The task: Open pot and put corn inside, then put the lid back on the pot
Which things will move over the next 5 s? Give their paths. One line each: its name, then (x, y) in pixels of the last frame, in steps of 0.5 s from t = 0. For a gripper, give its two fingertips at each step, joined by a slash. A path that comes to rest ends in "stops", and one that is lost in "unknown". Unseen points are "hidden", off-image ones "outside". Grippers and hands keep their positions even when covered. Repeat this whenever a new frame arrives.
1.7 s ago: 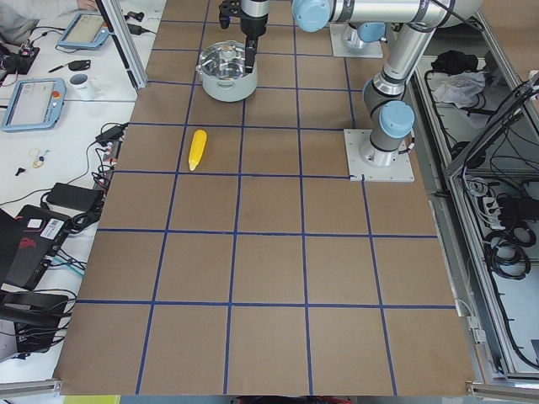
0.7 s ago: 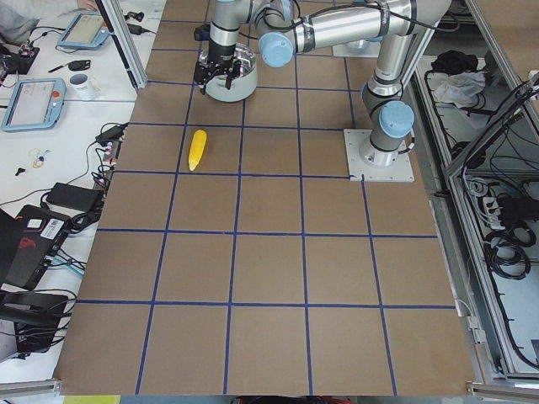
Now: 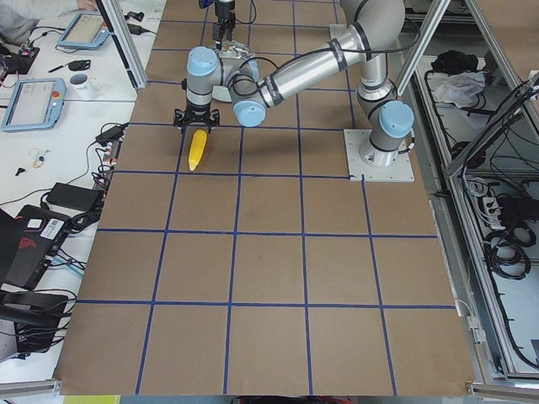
yellow corn cob: (197, 149) (197, 149) (197, 149) (197, 149) (197, 144) (198, 135) (199, 126) (206, 105) (214, 81) (222, 57) (224, 59)
glass pot lid: (227, 60) (227, 60) (227, 59) (227, 58) (229, 46) (233, 24) (237, 3) hidden hidden hidden hidden
left gripper: (183, 132)/(210, 132) (179, 143)/(206, 143) (179, 151)/(203, 151) (184, 152)/(204, 152) (188, 147)/(204, 147) (190, 137)/(205, 137) (192, 127)/(206, 127) (199, 104)/(213, 104) (207, 79)/(221, 80) (215, 55)/(229, 55) (216, 51)/(233, 51)

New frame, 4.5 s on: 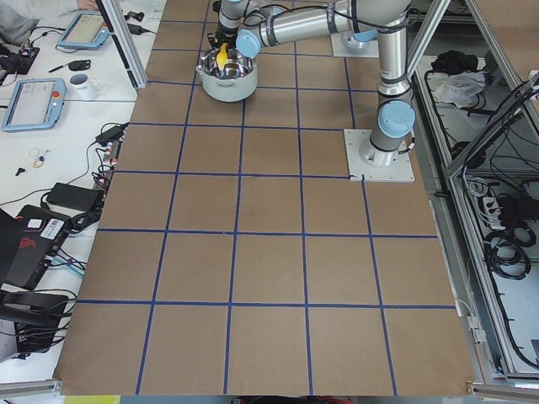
yellow corn cob: (222, 56) (224, 60) (226, 64) stops
left gripper: (216, 53)/(229, 54) (216, 50)/(233, 51) (216, 48)/(237, 48) (216, 46)/(240, 45) (223, 59)/(239, 54) (229, 71)/(239, 62) (238, 85)/(241, 73) (239, 90)/(240, 76) (240, 88)/(240, 75) (241, 84)/(240, 71) (242, 80)/(241, 68)

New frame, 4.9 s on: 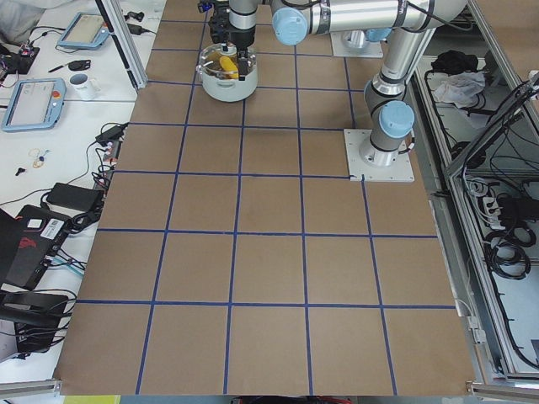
right gripper: (224, 52)/(227, 47) (224, 52)/(227, 45) (224, 50)/(228, 42) (224, 43)/(228, 35) (223, 36)/(229, 28) outside outside outside outside outside outside

